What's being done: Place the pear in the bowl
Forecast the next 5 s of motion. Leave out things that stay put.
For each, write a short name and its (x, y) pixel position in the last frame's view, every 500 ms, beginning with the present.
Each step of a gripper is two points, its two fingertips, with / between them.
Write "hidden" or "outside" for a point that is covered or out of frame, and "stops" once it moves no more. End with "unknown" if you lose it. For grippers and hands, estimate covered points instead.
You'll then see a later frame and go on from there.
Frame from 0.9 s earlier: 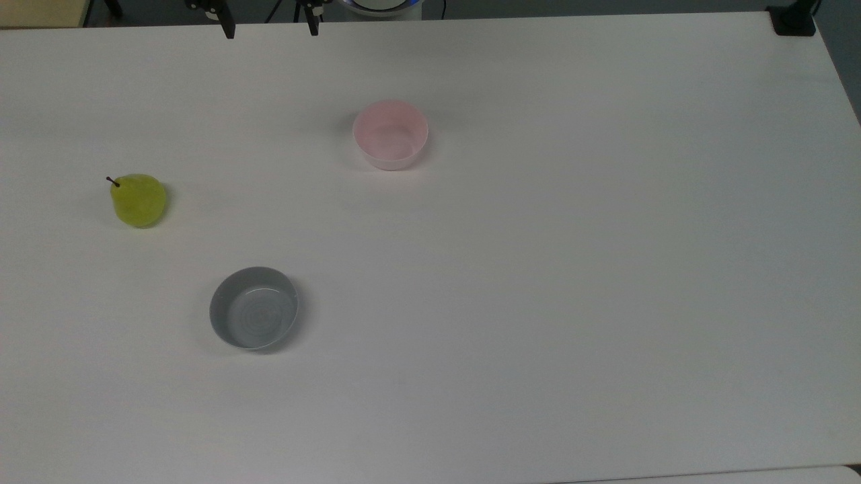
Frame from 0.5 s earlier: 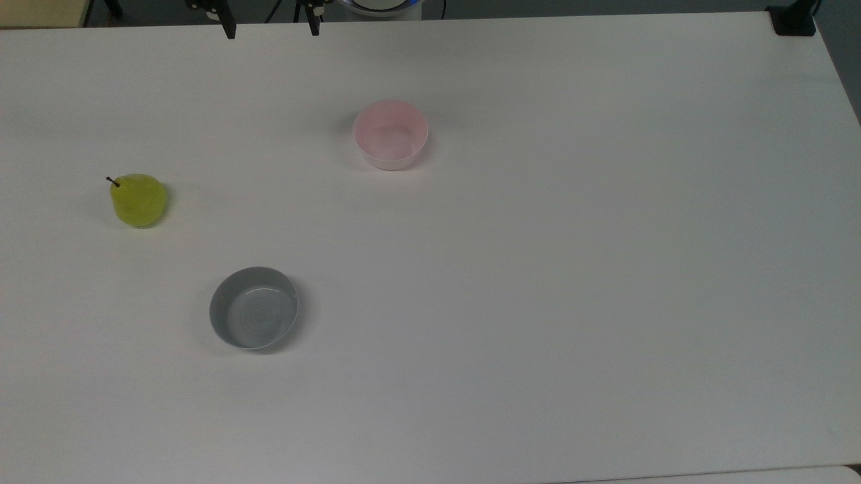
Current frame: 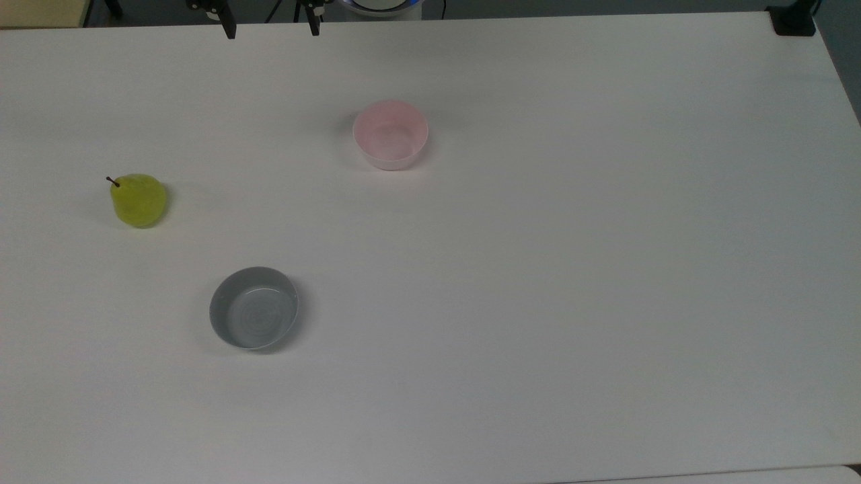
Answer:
green pear: (139, 200) (139, 200) (139, 200) (139, 200) (139, 200) (137, 202) (132, 194) (134, 156) (167, 117) (235, 105) (289, 46)
black two-finger gripper: (231, 36)/(316, 34) (223, 36)/(307, 32) (150, 43)/(235, 28) (90, 87)/(173, 72) (75, 147)/(151, 137) (95, 190)/(157, 183) (103, 197)/(158, 191) (105, 160)/(162, 153) (137, 119)/(198, 118) (206, 102)/(268, 109) (256, 49)/(322, 50)

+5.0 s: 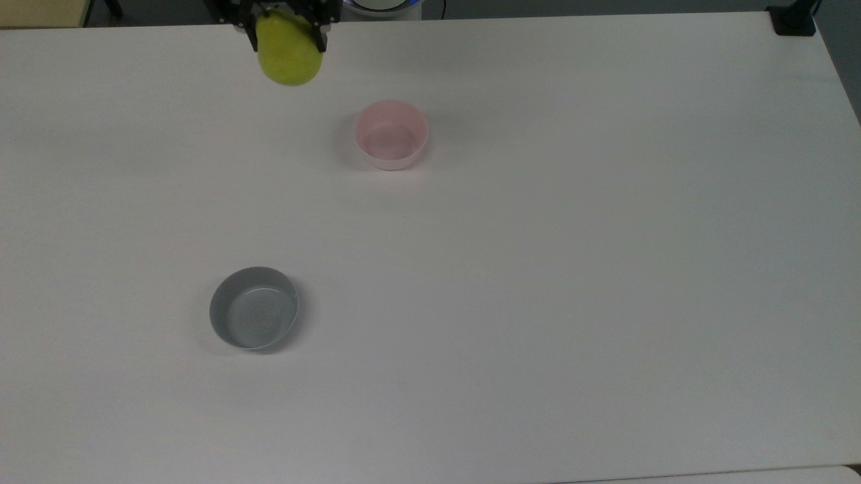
green pear: (288, 47) (309, 19) (349, 57) (376, 100) (388, 129) (395, 135) stops
black two-finger gripper: (256, 50)/(321, 51) (277, 23)/(343, 19) (320, 61)/(377, 55) (351, 103)/(400, 96) (365, 132)/(411, 124) (368, 135)/(418, 127) (348, 117)/(412, 108) (315, 69)/(387, 61) outside (223, 25)/(309, 25) (221, 36)/(307, 36)

